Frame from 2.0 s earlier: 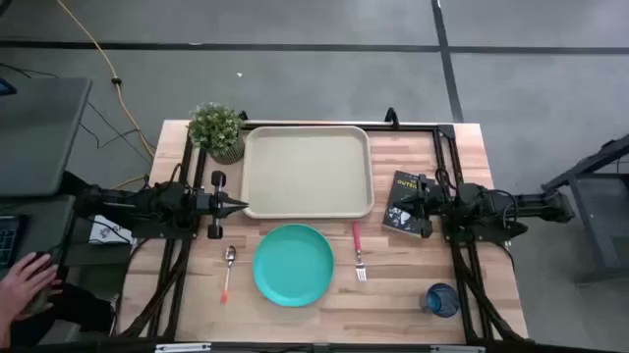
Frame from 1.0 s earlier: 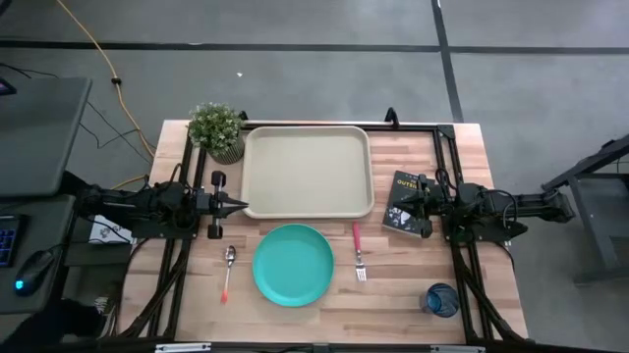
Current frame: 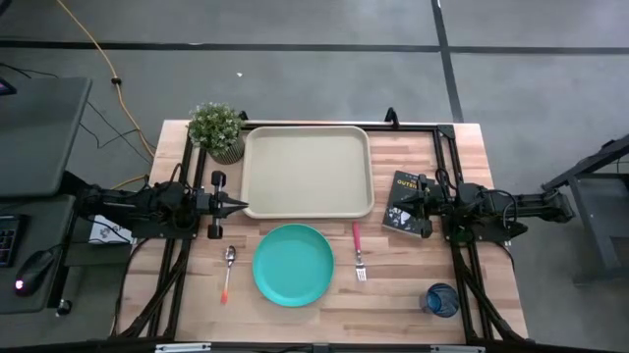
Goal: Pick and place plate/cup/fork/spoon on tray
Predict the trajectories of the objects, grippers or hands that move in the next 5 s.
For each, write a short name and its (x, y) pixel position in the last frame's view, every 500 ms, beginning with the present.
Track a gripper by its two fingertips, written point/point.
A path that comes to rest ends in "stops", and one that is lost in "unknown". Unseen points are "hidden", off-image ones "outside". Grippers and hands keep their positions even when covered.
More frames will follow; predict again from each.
robot's right gripper: (393, 204)/(393, 204) (393, 204)/(393, 204) (393, 204)/(393, 204) (393, 204)/(393, 204) (396, 198)/(396, 198) (400, 194)/(398, 185) (415, 241)/(420, 230) (436, 285)/(443, 272) (439, 294)/(447, 280) (436, 291)/(443, 278) (444, 282)/(444, 281)

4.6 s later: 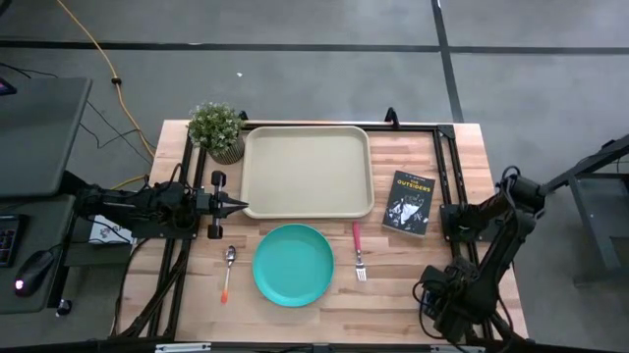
robot's right gripper: (436, 291)/(443, 279) (443, 281)/(444, 280) (376, 232)/(376, 232) (360, 129)/(360, 129) (356, 134)/(356, 134) (360, 142)/(360, 142) (359, 140)/(359, 139) (356, 142)/(359, 140) (357, 134)/(365, 128) (373, 134)/(381, 127) (370, 174)/(371, 164)

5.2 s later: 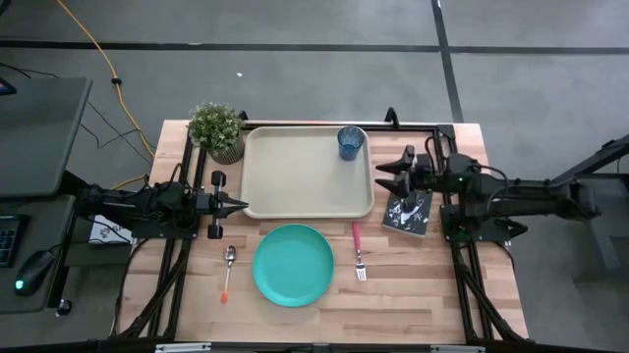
teal plate: (293, 265) (293, 265) (293, 265) (293, 265) (293, 265) (293, 265) (285, 275) (280, 275) (293, 227) (307, 179) (305, 172)
robot's left gripper: (248, 206)/(248, 206) (247, 205)/(247, 206) (242, 198)/(242, 201) (273, 207)/(273, 223) (269, 226)/(274, 238) (271, 234)/(276, 245) (271, 244)/(271, 246) (277, 241)/(277, 241) (288, 197)/(288, 197) (285, 150)/(285, 150) (280, 153)/(280, 153)
robot's right gripper: (375, 179)/(375, 168) (368, 203)/(366, 191) stops

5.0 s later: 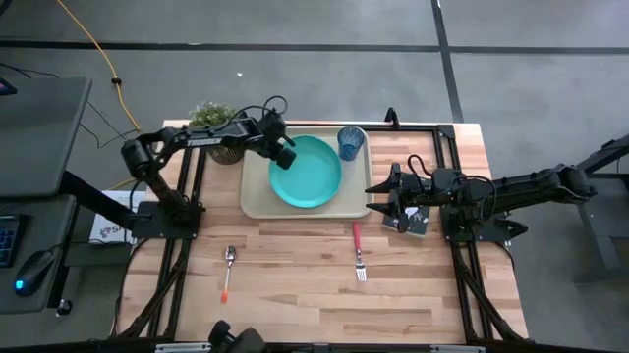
robot's left gripper: (280, 153)/(280, 153) (279, 157)/(280, 158) (274, 153)/(278, 156) (275, 148)/(282, 152) (292, 138)/(297, 144) (287, 202)/(284, 212) (272, 210)/(268, 222) (274, 211)/(270, 222) (281, 213)/(278, 224) stops
robot's right gripper: (366, 204)/(365, 192) (366, 204)/(365, 192) (366, 204)/(365, 192) (366, 204)/(365, 192) (366, 204)/(365, 192) (366, 204)/(365, 192) (368, 198)/(367, 185) (366, 200)/(365, 187) (365, 201)/(364, 188) (364, 204)/(362, 192) (357, 225)/(363, 215)

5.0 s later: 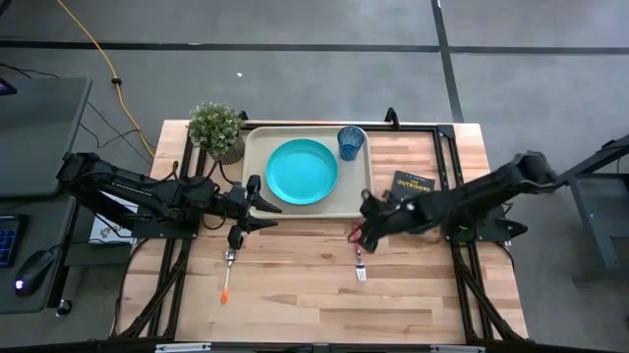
pink-handled fork: (359, 251) (359, 251) (357, 249) (354, 247) (352, 245) (335, 248) (318, 250) (313, 244) (312, 238) (303, 234) (288, 209)
robot's left gripper: (281, 213)/(278, 223) (281, 213)/(278, 223) (280, 220)/(276, 230) (279, 221)/(276, 231) (279, 221)/(276, 231) (297, 222)/(296, 230) (291, 233)/(290, 241) (295, 243)/(294, 251) (296, 246)/(296, 248) (287, 240)/(287, 242) (274, 218)/(275, 220)
robot's right gripper: (357, 225)/(363, 215) (355, 252)/(362, 244) (355, 253)/(363, 246) (362, 251)/(363, 249) (354, 247)/(355, 246) (328, 247)/(328, 246) (319, 254)/(319, 253) (315, 242)/(315, 242) (316, 240)/(316, 239) (322, 240)/(322, 232) (345, 220)/(348, 206)

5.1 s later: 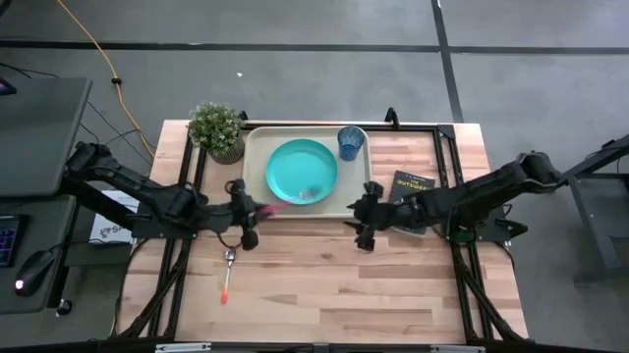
pink-handled fork: (285, 203) (291, 196) (297, 190) (306, 186) (324, 193) (311, 219) (304, 214) (304, 211) (290, 190) (266, 170) (262, 164)
robot's left gripper: (273, 207)/(274, 209) (292, 192)/(293, 193) (295, 194)/(296, 195) (295, 193)/(297, 196) (283, 198)/(287, 209) (299, 223)/(298, 232) (303, 225)/(302, 233) (303, 227)/(303, 228) (291, 209)/(291, 209) (262, 189)/(262, 189) (260, 189)/(260, 189)
robot's right gripper: (344, 221)/(347, 207) (330, 182)/(335, 172) (322, 168)/(328, 158) (321, 159)/(321, 158) (340, 159)/(340, 158) (311, 203)/(311, 203) (310, 192)/(310, 192) (310, 190)/(310, 190) (328, 181)/(331, 174) (337, 184)/(341, 175) (336, 185)/(340, 177)

